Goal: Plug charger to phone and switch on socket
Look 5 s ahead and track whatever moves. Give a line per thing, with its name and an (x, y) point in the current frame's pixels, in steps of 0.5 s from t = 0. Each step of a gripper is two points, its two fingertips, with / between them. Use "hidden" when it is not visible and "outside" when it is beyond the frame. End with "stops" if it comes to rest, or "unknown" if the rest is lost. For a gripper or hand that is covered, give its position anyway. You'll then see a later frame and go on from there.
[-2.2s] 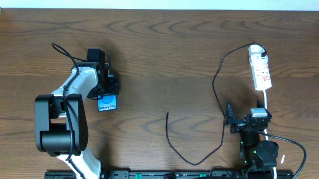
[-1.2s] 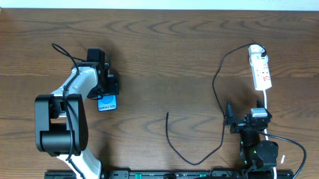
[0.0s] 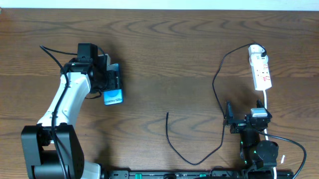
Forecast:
blue-screen smartphone: (112, 85) (137, 72) (146, 65) stops
robot's left gripper: (106, 86)/(122, 84) (134, 75)/(143, 68) (145, 71)/(146, 55) (146, 73)/(146, 53) stops

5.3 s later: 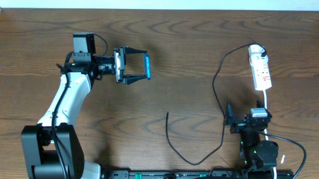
blue-screen smartphone: (147, 66) (147, 66) (147, 65) (146, 63) (147, 62) (148, 60) (145, 53) (143, 47) (141, 43) stops
robot's left gripper: (147, 73)/(146, 53) (146, 73)/(146, 53) (146, 72)/(146, 53) (144, 70)/(145, 53) (140, 67)/(143, 52) (144, 66)/(149, 52) (141, 58)/(146, 45) (139, 54)/(145, 41) (138, 50)/(143, 36) stops
robot's right gripper: (228, 102)/(256, 100) (228, 102)/(256, 100) (228, 102)/(256, 100) (228, 102)/(256, 100) (228, 102)/(256, 100) (228, 102)/(256, 100) (228, 102)/(256, 100) (228, 102)/(256, 100) (228, 102)/(256, 100) (226, 104)/(250, 93) (218, 107)/(237, 91)

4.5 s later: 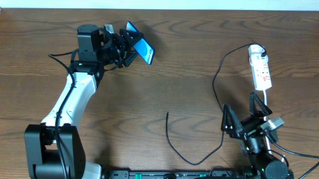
blue-screen smartphone: (141, 43) (141, 43) (141, 43) (140, 43) (144, 45) (152, 47) (161, 51) (169, 52) (171, 52) (174, 53) (175, 54)
robot's left gripper: (137, 49)/(142, 35) (137, 49)/(142, 35) (137, 49)/(142, 35) (138, 50)/(141, 35) (139, 50)/(141, 34) (149, 54)/(153, 38) (158, 57)/(163, 42) (165, 60)/(171, 45) (166, 59)/(173, 44) (167, 59)/(173, 44) (171, 61)/(177, 46)
robot's right gripper: (226, 104)/(250, 93) (218, 107)/(237, 91) (199, 84)/(212, 68) (176, 82)/(187, 66) (170, 74)/(186, 57) (168, 71)/(183, 55) (169, 66)/(184, 54) (170, 65)/(186, 55) (170, 65)/(187, 56) (169, 66)/(186, 56) (168, 66)/(183, 58)

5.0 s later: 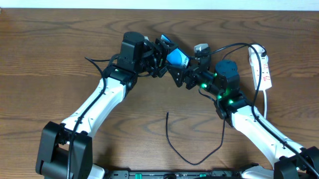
blue-screen smartphone: (175, 54) (176, 54) (176, 54) (176, 54) (181, 56) (185, 58) (185, 56) (181, 55) (178, 51) (175, 49) (169, 50)
robot's left gripper: (171, 61)/(177, 46) (172, 62)/(178, 46) (173, 62)/(178, 46) (172, 64)/(179, 46) (170, 65)/(176, 45) (160, 60)/(164, 40) (159, 59)/(163, 40) (158, 58)/(164, 41) (155, 55)/(162, 39) (159, 54)/(165, 37) (158, 48)/(164, 30)
robot's right gripper: (168, 66)/(183, 58) (174, 63)/(178, 61) (179, 61)/(179, 61) (178, 61)/(178, 61) (178, 63)/(178, 63) (188, 63)/(188, 63) (187, 59)/(187, 59) (184, 59)/(184, 59) (182, 55)/(182, 55) (178, 53)/(178, 53) (172, 55)/(172, 55)

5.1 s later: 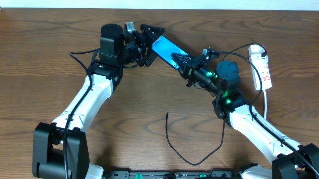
robot's left gripper: (159, 48)/(164, 30) (158, 48)/(163, 29) (159, 44)/(162, 34) (159, 44)/(162, 34) (160, 43)/(162, 35) (160, 42)/(161, 35) (160, 42)/(161, 35) (159, 41)/(160, 35) (158, 40)/(159, 35) stops

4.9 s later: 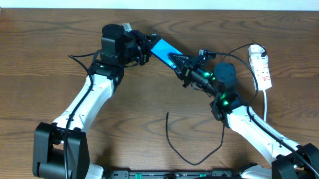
blue-screen smartphone: (165, 52) (159, 52) (151, 52) (143, 52) (132, 62) (129, 72) (117, 83) (103, 86) stops
robot's left gripper: (158, 38)/(159, 37) (158, 38)/(158, 37) (156, 37)/(156, 37) (137, 35)/(137, 34) (125, 52)/(125, 51) (130, 54)/(130, 54) (121, 67)/(121, 66) (101, 70)/(102, 69) stops
robot's right gripper: (169, 55)/(168, 57) (169, 51)/(167, 60) (170, 46)/(165, 66) (169, 47)/(166, 66) (170, 49)/(168, 66) (172, 50)/(172, 65) (174, 54)/(179, 71) (172, 55)/(183, 69) (176, 68)/(197, 77) (173, 73)/(195, 77) (165, 85)/(188, 87)

